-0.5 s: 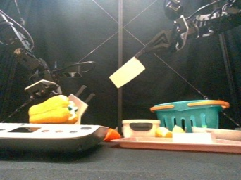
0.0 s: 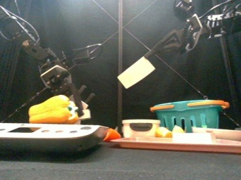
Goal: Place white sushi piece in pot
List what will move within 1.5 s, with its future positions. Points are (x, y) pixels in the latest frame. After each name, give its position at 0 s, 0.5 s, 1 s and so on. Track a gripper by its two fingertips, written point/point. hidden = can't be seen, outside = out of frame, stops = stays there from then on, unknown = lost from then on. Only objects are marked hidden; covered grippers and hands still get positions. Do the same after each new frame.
white sushi piece: (84, 115) (118, 97) (135, 105) hidden
toy cleaver with black handle: (139, 70) (149, 72) (156, 80) (156, 80)
left gripper: (77, 116)/(82, 114) (115, 98)/(119, 95) (132, 106)/(137, 104) (133, 111)/(140, 109)
right gripper: (154, 52)/(152, 50) (166, 52)/(165, 49) (171, 58)/(169, 55) (171, 58)/(169, 56)

